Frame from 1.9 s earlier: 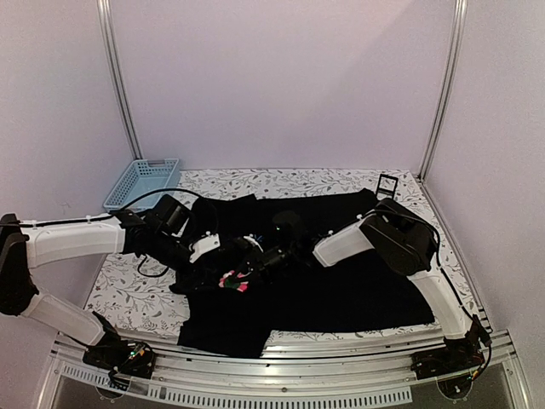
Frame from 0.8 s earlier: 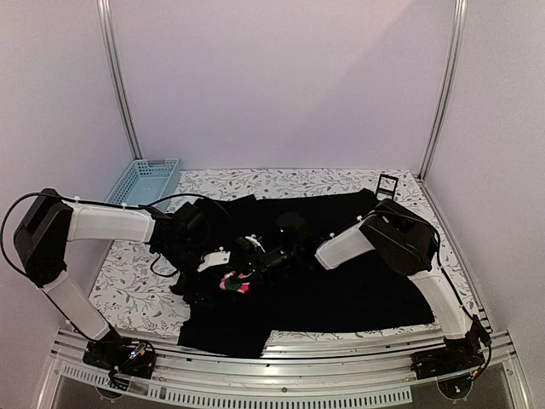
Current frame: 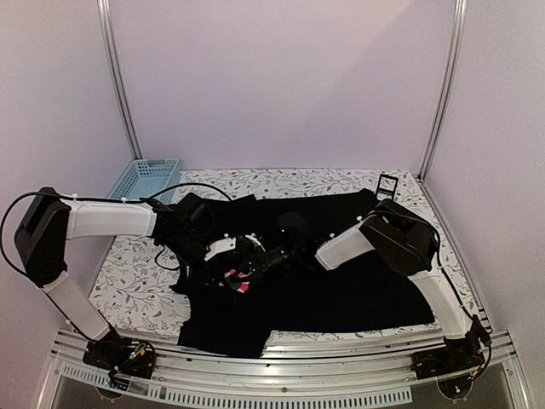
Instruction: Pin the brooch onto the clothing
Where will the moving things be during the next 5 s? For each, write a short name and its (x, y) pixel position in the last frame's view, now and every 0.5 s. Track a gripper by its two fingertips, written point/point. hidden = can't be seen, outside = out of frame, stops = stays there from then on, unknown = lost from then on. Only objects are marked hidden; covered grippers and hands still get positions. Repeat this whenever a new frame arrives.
robot's left gripper: (230, 280)/(229, 290) (231, 284)/(231, 292) (231, 286)/(231, 296) (229, 290)/(229, 293) (230, 292)/(230, 292) (231, 290)/(231, 291) (229, 291)/(229, 291) (224, 289)/(224, 289) (225, 290)/(225, 290) stops
robot's right gripper: (232, 282)/(232, 284) (233, 285)/(234, 286) (233, 283)/(234, 284) (233, 285)/(234, 286) (236, 281)/(237, 286) (242, 259)/(248, 266) (251, 284)/(258, 270) (253, 313)/(256, 283) (244, 301)/(246, 290) (246, 309)/(249, 293) (245, 304)/(245, 303)

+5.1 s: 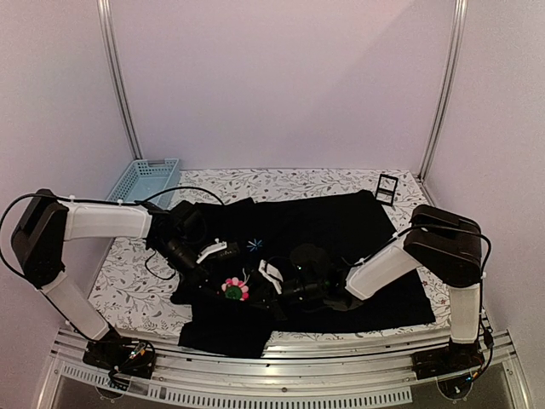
pink and green flower brooch: (235, 290) (236, 291) (237, 292) (238, 292) (238, 292) (239, 293) (237, 286) (232, 274) (231, 270) (230, 267) (228, 262)
robot's left gripper: (224, 296)/(224, 297) (225, 301)/(225, 301) (228, 299)/(228, 299) (228, 298)/(228, 299) (228, 299)/(228, 299) (229, 298)/(229, 299) (228, 290)/(226, 301) (220, 269)/(216, 291) (226, 274)/(226, 292) (230, 280)/(230, 284) (229, 279)/(229, 280)
robot's right gripper: (245, 304)/(245, 303) (244, 294)/(245, 293) (244, 304)/(251, 284) (244, 313)/(249, 286) (246, 311)/(247, 289) (242, 302)/(243, 296) (243, 301)/(243, 300) (238, 287)/(238, 287) (237, 285)/(237, 286) (234, 282)/(234, 282) (233, 277)/(239, 277)

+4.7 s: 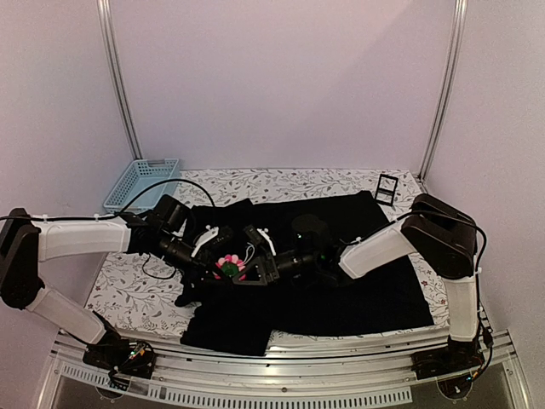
pink and green flower brooch: (230, 268) (227, 259) (225, 250) (218, 252) (223, 247) (223, 249) (223, 252) (223, 256) (222, 256) (223, 258) (225, 260)
robot's left gripper: (230, 281)/(230, 282) (228, 278)/(228, 279) (224, 263)/(224, 264) (213, 265)/(214, 265) (220, 262)/(220, 262) (221, 263)/(221, 263) (221, 269)/(222, 268) (221, 273)/(222, 272) (220, 272)/(222, 270) (216, 269)/(219, 265) (216, 267)/(216, 267)
robot's right gripper: (234, 282)/(234, 282) (240, 267)/(246, 258) (246, 295)/(247, 265) (229, 289)/(232, 258) (222, 287)/(225, 264) (225, 276)/(227, 257) (225, 272)/(226, 259) (224, 273)/(225, 264) (224, 271)/(224, 268) (225, 271)/(225, 269) (224, 275)/(224, 274)

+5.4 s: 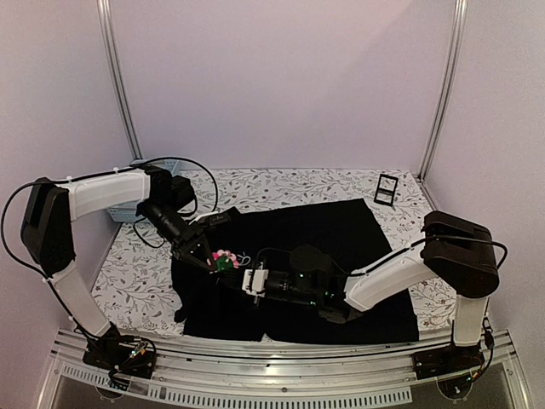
robot's right gripper: (220, 281)/(221, 273) (215, 285)/(217, 272) (216, 283)/(218, 272) (217, 278)/(221, 265) (218, 273)/(223, 260) (221, 262)/(228, 249) (219, 266)/(227, 251) (219, 266)/(229, 248) (220, 266)/(230, 247) (223, 267)/(231, 249) (219, 266)/(225, 248)

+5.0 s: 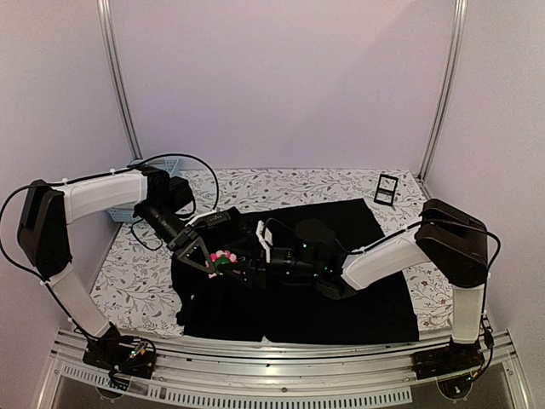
pink and green flower brooch: (222, 264) (223, 263) (223, 265) (223, 266) (223, 267) (224, 268) (228, 261) (228, 248) (225, 241) (225, 234) (225, 230)
robot's left gripper: (214, 272)/(214, 272) (215, 271)/(214, 271) (214, 272)/(214, 272) (213, 273)/(213, 273) (214, 273)/(214, 273) (213, 272)/(214, 271) (182, 215)/(189, 226) (212, 237)/(220, 248) (221, 247)/(226, 257) (226, 246)/(227, 248) (228, 244)/(228, 245)
robot's right gripper: (219, 266)/(225, 248) (219, 266)/(223, 250) (220, 261)/(221, 255) (219, 260)/(220, 257) (220, 260)/(220, 257) (222, 261)/(222, 259) (226, 255)/(227, 253) (225, 238)/(226, 237) (220, 233)/(221, 231) (221, 227)/(222, 226) (222, 227)/(224, 222)

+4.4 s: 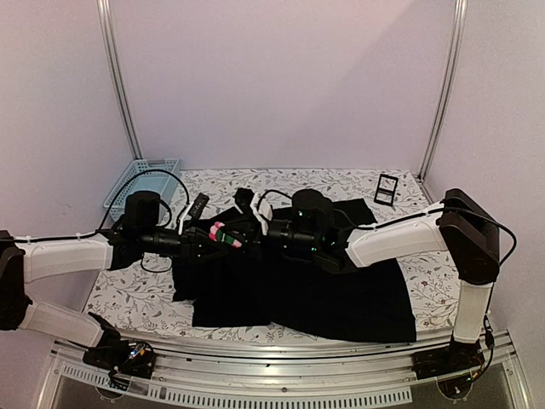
robot's left gripper: (226, 247)/(227, 250) (228, 245)/(228, 245) (228, 243)/(228, 243) (227, 245)/(227, 245) (226, 242)/(227, 242) (226, 241)/(226, 242) (226, 240)/(226, 241) (225, 239)/(227, 241) (219, 239)/(223, 247) (214, 234)/(216, 239) (219, 240)/(219, 240)
robot's right gripper: (222, 230)/(222, 228) (222, 225)/(223, 223) (222, 235)/(229, 218) (234, 245)/(241, 220) (227, 238)/(232, 222) (218, 233)/(224, 221) (218, 231)/(222, 223) (219, 230)/(220, 227) (223, 237)/(223, 235) (224, 245)/(224, 243) (223, 245)/(223, 242)

